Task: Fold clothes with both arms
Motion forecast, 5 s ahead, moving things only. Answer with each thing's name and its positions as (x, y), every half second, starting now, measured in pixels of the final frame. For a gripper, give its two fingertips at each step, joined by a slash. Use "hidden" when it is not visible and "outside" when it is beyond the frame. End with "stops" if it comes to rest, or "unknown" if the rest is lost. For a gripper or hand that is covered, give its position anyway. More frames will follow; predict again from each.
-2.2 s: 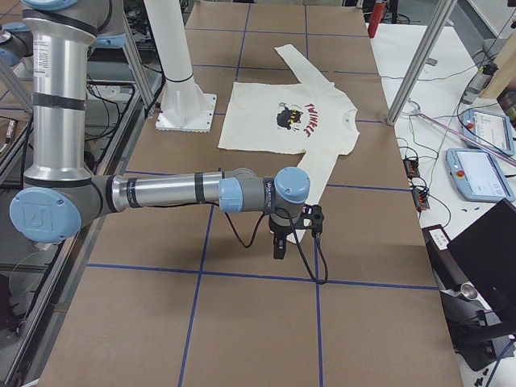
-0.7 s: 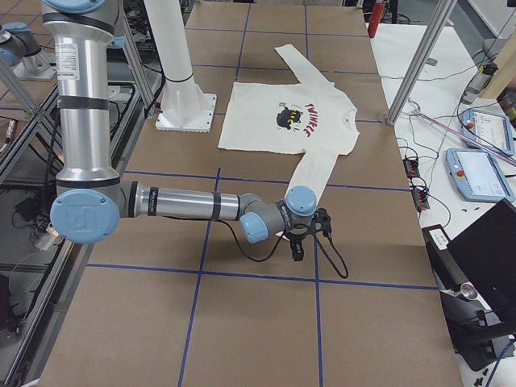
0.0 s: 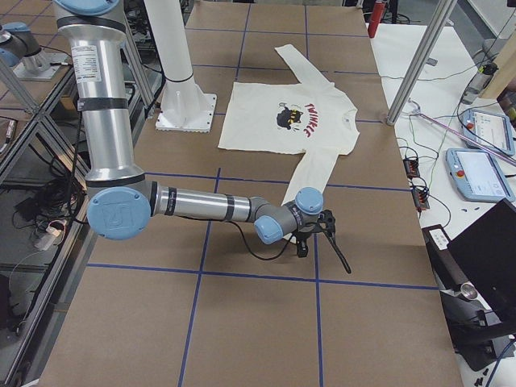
cream long-sleeve shirt: (295, 125) (295, 124) (294, 123) (293, 121) (291, 117) stops
robot's left gripper: outside outside outside outside outside outside (293, 0)/(290, 5) (287, 24)/(288, 29) (292, 36)/(293, 41) (293, 41)/(294, 45) (291, 44)/(291, 48)
robot's right gripper: (296, 231)/(298, 251) (297, 233)/(298, 235) (299, 188)/(299, 188) (311, 117)/(311, 117) (309, 72)/(309, 73) (299, 72)/(299, 75) (302, 56)/(299, 71) (308, 75)/(304, 92) (311, 90)/(305, 108) stops

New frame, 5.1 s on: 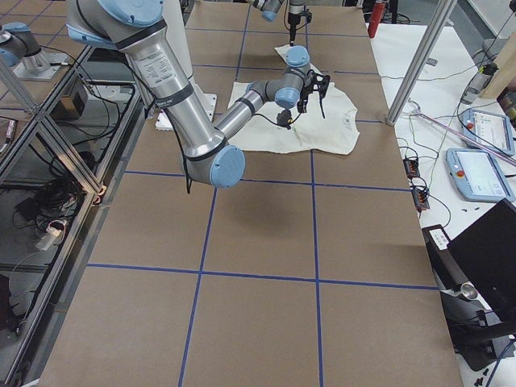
robot's left gripper: (291, 44)/(291, 48) (291, 45)/(291, 49) (290, 45)/(290, 49) (290, 46)/(290, 49) (292, 48)/(292, 48) (292, 46)/(292, 46) (302, 72)/(302, 72) (309, 110)/(309, 110) (302, 123)/(304, 123) (302, 103)/(306, 103) (296, 85)/(300, 85)
robot's right gripper: (311, 94)/(305, 112) (311, 94)/(305, 111) (311, 93)/(305, 111) (310, 91)/(305, 108) (310, 89)/(305, 107) (310, 91)/(305, 109) (305, 99)/(301, 119) (306, 107)/(302, 127) (307, 111)/(302, 131) (295, 121)/(290, 140) (259, 125)/(251, 141)

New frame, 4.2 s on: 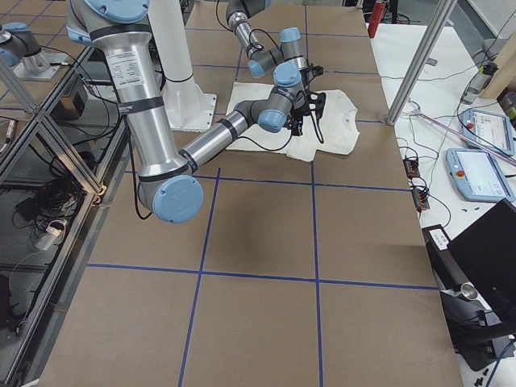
robot's left gripper: (304, 116)/(308, 116) (299, 92)/(303, 91) (297, 81)/(300, 82) (297, 80)/(300, 81) (296, 80)/(300, 81) (296, 80)/(300, 81) (290, 77)/(294, 78) (260, 75)/(264, 79) (239, 81)/(243, 86) (233, 85)/(236, 89) (232, 86)/(234, 90)
robot's right gripper: (305, 114)/(301, 134) (278, 124)/(272, 141) (244, 127)/(236, 141) (228, 132)/(220, 143) (224, 139)/(216, 150) (222, 145)/(218, 150) (220, 142)/(220, 142) stops

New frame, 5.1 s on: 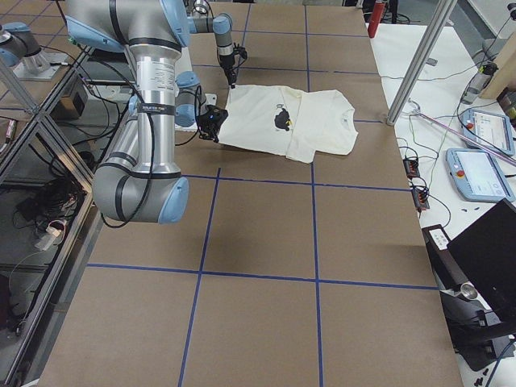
cream long-sleeve shirt: (288, 120) (286, 120) (284, 119) (281, 118) (278, 116) (288, 118) (298, 120) (303, 121) (306, 122) stops
robot's left gripper: (232, 86)/(234, 90) (231, 86)/(233, 89) (230, 85)/(230, 86) (223, 75)/(223, 75) (220, 67)/(220, 67) (254, 69)/(254, 69) (288, 75)/(288, 75) (313, 77)/(314, 77) (323, 82)/(324, 82) stops
robot's right gripper: (217, 142)/(217, 142) (217, 142)/(217, 142) (217, 141)/(217, 141) (213, 140)/(213, 140) (219, 127)/(219, 127) (257, 120)/(256, 120) (303, 133)/(303, 133) (327, 142)/(327, 142) (337, 149)/(337, 150) (338, 150)/(338, 151) (330, 136)/(326, 145)

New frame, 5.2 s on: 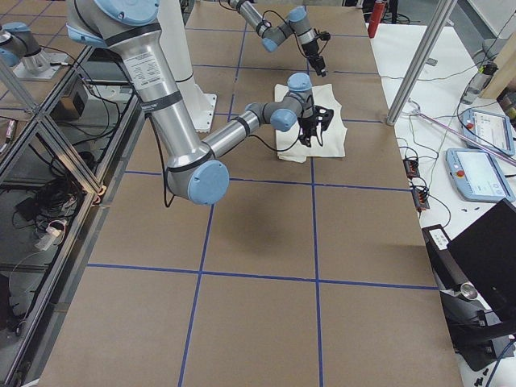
cream long-sleeve shirt: (310, 123) (310, 123) (310, 123) (309, 123) (306, 124) (304, 126) (263, 136) (246, 141) (242, 143) stops
robot's left gripper: (321, 76)/(325, 77) (320, 74)/(324, 75) (321, 74)/(325, 75) (321, 74)/(325, 75) (320, 75)/(324, 75) (321, 75)/(325, 75) (320, 71)/(324, 70) (310, 67)/(315, 64) (280, 78)/(287, 78) (267, 93)/(275, 95) (263, 100)/(271, 103)
robot's right gripper: (316, 137)/(311, 147) (291, 143)/(282, 154) (290, 148)/(281, 158) (288, 147)/(281, 155) (281, 153)/(280, 153) (266, 149)/(266, 149) (212, 126)/(212, 126) (183, 121)/(178, 127) (229, 115)/(217, 130) (281, 118)/(270, 134) (287, 123)/(275, 139)

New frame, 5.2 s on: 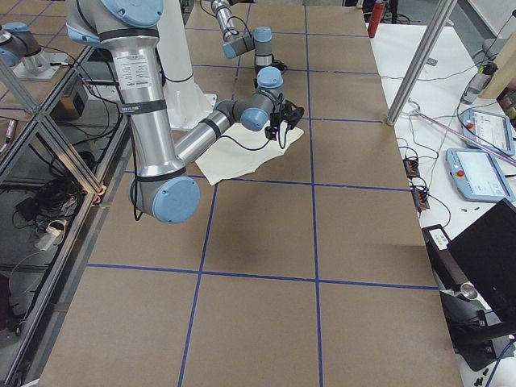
cream long-sleeve shirt: (239, 143) (239, 143) (258, 136) (278, 128) (298, 120) stops
robot's left gripper: (262, 101)/(269, 104) (261, 104)/(265, 105) (289, 91)/(290, 91) (333, 89)/(334, 90) (329, 81)/(334, 81) (320, 79)/(328, 79) (320, 79)/(327, 79) (319, 80)/(327, 80) (318, 81)/(326, 81) (308, 82)/(316, 81) (265, 90)/(272, 91)
robot's right gripper: (287, 124)/(275, 140) (288, 123)/(277, 139) (289, 121)/(278, 137) (289, 110)/(279, 127) (279, 106)/(269, 122) (268, 119)/(258, 133) (265, 125)/(255, 138) (263, 129)/(256, 139) (259, 135)/(258, 136) (258, 131)/(257, 132) (256, 131)/(256, 132)

